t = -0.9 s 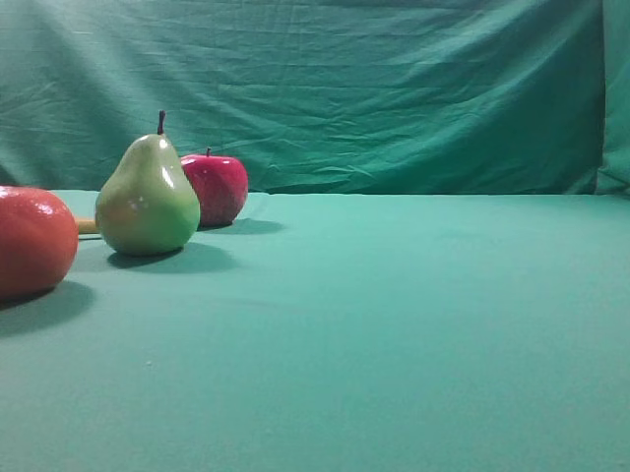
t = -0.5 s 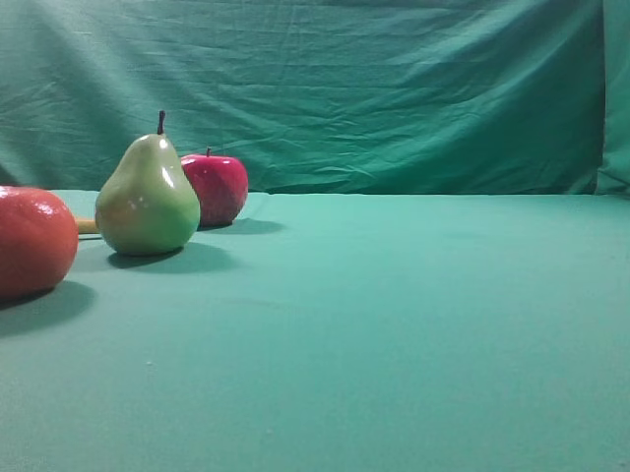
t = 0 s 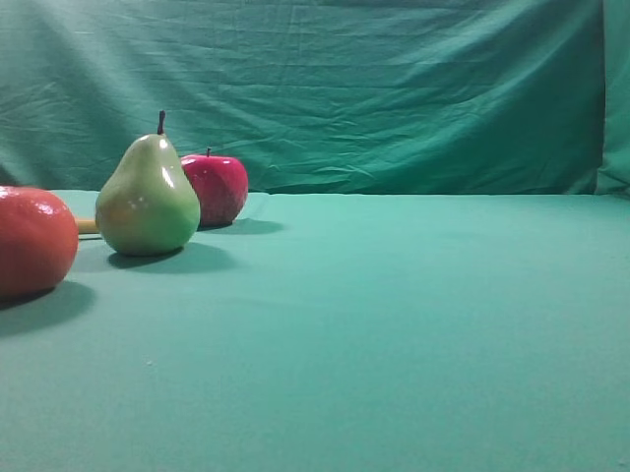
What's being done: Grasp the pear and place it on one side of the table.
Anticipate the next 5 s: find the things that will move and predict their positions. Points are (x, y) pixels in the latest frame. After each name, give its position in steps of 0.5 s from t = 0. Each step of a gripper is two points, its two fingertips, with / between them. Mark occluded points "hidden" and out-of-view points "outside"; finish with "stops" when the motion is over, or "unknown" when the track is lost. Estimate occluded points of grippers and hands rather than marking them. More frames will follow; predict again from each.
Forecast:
green pear: (148, 196) (148, 196) (148, 196) (148, 196) (148, 196) (148, 196) (148, 196) (151, 185) (173, 121) (382, 30) (598, 152)
black robot gripper: outside outside outside outside (354, 0)/(429, 34) (214, 96)/(312, 99) (131, 167)/(243, 166) (113, 189)/(219, 186) (125, 144)/(222, 143) outside (560, 173)/(628, 175)

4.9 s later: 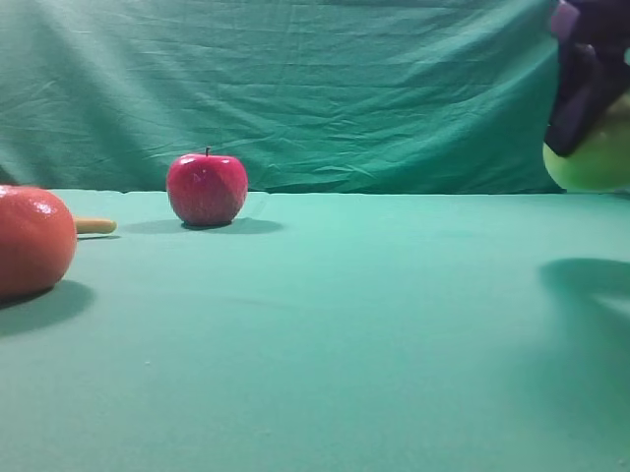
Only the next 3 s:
green pear: (597, 136) (602, 203) (603, 201) (605, 201) stops
black robot gripper: (559, 155)/(628, 157) (562, 225)/(628, 225) (563, 160)/(628, 166) (563, 114)/(628, 123) outside outside outside

